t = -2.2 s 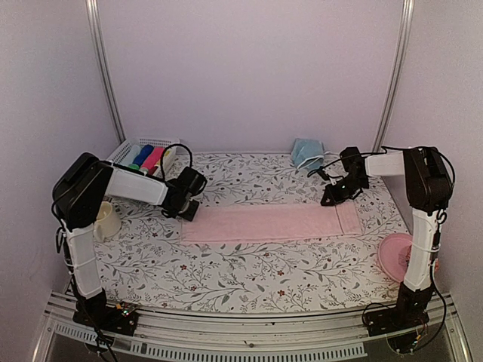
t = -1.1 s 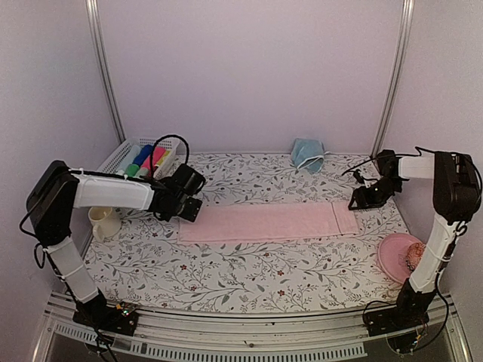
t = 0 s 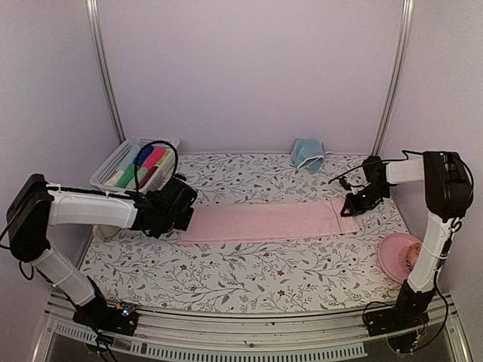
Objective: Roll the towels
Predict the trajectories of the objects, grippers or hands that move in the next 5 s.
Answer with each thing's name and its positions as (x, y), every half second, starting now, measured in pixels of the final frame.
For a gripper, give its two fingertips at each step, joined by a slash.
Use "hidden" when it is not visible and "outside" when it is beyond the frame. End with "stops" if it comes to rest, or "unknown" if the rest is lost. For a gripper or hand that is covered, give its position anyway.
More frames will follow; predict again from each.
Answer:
pink towel: (271, 221) (282, 216) (288, 212) (279, 213) (273, 215) stops
robot's left gripper: (155, 201)/(183, 212) (155, 202)/(183, 213) (157, 204)/(184, 216) (157, 204)/(185, 215) (157, 205)/(185, 216) (158, 206)/(185, 217) (158, 206)/(185, 218) (158, 207)/(185, 219) (161, 207)/(187, 219) (218, 187)/(221, 188) (249, 207)/(249, 207)
robot's right gripper: (344, 215)/(344, 215) (373, 190)/(373, 190) (312, 182)/(312, 181) (280, 197)/(280, 197) (266, 201)/(267, 201) (258, 203)/(259, 203) (252, 205)/(253, 205) (245, 210)/(249, 209) (246, 207)/(250, 206) (297, 195)/(301, 196) (298, 192)/(301, 193)

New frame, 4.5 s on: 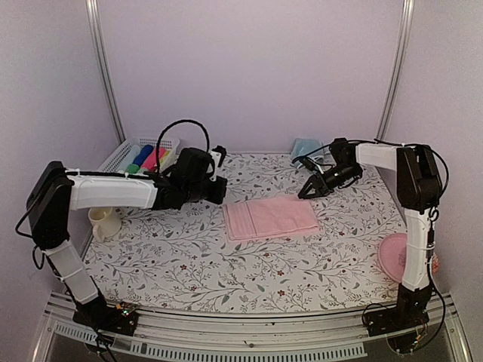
robot's left gripper: (224, 185)/(225, 186) (249, 207)/(249, 207) (237, 215)/(237, 215) (227, 212)/(234, 213) (241, 210)/(243, 210) (241, 231)/(241, 231) (240, 230)/(243, 231) (228, 220)/(247, 226) (233, 219)/(255, 220) (236, 207)/(259, 210) (236, 166)/(259, 169)
robot's right gripper: (298, 197)/(302, 197) (298, 192)/(301, 193) (296, 198)/(300, 200) (301, 191)/(305, 193) (302, 197)/(305, 199) (307, 222)/(310, 223) (307, 219)/(311, 221) (295, 189)/(307, 179) (299, 188)/(315, 176) (301, 191)/(317, 178) (304, 190)/(322, 177)

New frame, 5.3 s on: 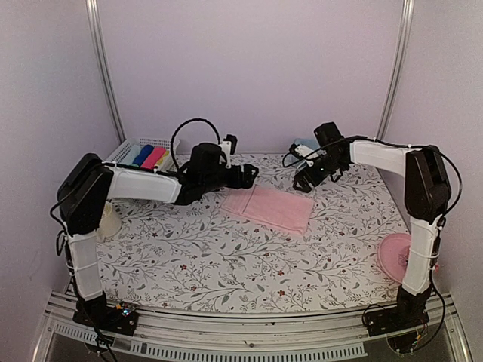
pink towel: (269, 208) (269, 208) (278, 202) (288, 196) (291, 195) (291, 195) (291, 195) (291, 195) (288, 199) (284, 207) (282, 206)
robot's left gripper: (233, 168)/(257, 171) (208, 216)/(235, 222) (203, 219)/(231, 225) (217, 205)/(243, 221) (266, 202)/(275, 223) (292, 218)/(293, 236) (293, 217)/(294, 231) (290, 225)/(290, 226) (283, 229)/(283, 230) (275, 238)/(275, 238) (270, 232)/(270, 232)
robot's right gripper: (293, 188)/(309, 174) (256, 183)/(273, 168) (268, 189)/(287, 174) (293, 164)/(313, 151) (312, 152)/(331, 138) (327, 150)/(345, 138) (328, 150)/(347, 139) (326, 153)/(344, 141) (324, 180)/(332, 158) (320, 239)/(313, 208) (313, 247)/(307, 220)

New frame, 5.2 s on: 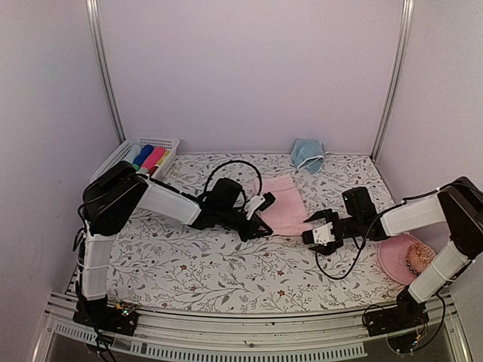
robot's left gripper: (270, 232)/(270, 232) (270, 231)/(270, 231) (264, 232)/(268, 239) (260, 232)/(267, 245) (271, 234)/(276, 249) (272, 239)/(275, 249) (273, 243)/(273, 243) (271, 241)/(271, 242) (267, 235)/(268, 238) (266, 235)/(266, 235) (265, 232)/(265, 233)
robot's right gripper: (309, 248)/(305, 222) (306, 235)/(305, 227) (301, 226)/(301, 225) (307, 237)/(306, 236) (307, 236)/(306, 236) (308, 238)/(308, 238) (311, 239)/(311, 239) (311, 237)/(311, 236) (311, 234)/(311, 233) stops

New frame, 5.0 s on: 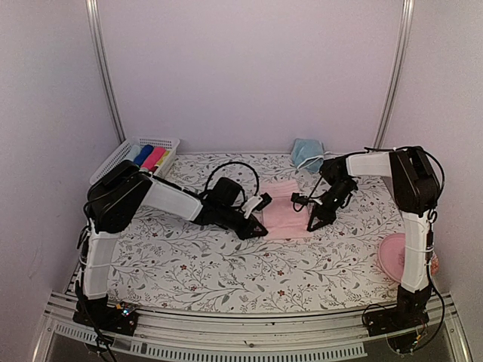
robot's left gripper: (265, 232)/(265, 232) (253, 230)/(258, 237) (264, 232)/(266, 245) (270, 233)/(271, 247) (271, 230)/(272, 242) (273, 233)/(273, 238) (272, 235)/(273, 236) (270, 232)/(270, 233) (268, 232)/(268, 233) stops
robot's right gripper: (310, 230)/(310, 230) (310, 230)/(310, 230) (310, 230)/(310, 230) (310, 230)/(310, 230) (310, 230)/(310, 230) (310, 230)/(310, 230) (314, 229)/(314, 220) (319, 242)/(313, 220) (301, 244)/(296, 224) (300, 242)/(297, 228) (296, 232)/(296, 230)

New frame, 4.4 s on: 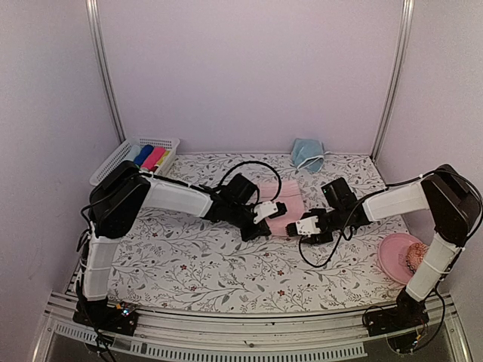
robot's left gripper: (268, 232)/(268, 233) (267, 233)/(268, 236) (261, 238)/(263, 246) (254, 239)/(256, 250) (263, 227)/(266, 242) (270, 232)/(272, 241) (270, 237)/(270, 237) (268, 232)/(268, 232) stops
robot's right gripper: (300, 242)/(297, 227) (296, 232)/(296, 229) (298, 236)/(298, 235) (303, 236)/(303, 235) (303, 236)/(302, 236) (303, 236)/(303, 236) (303, 237)/(302, 235) (307, 235)/(305, 228) (306, 238)/(301, 226) (302, 240)/(298, 228) (301, 239)/(298, 226)

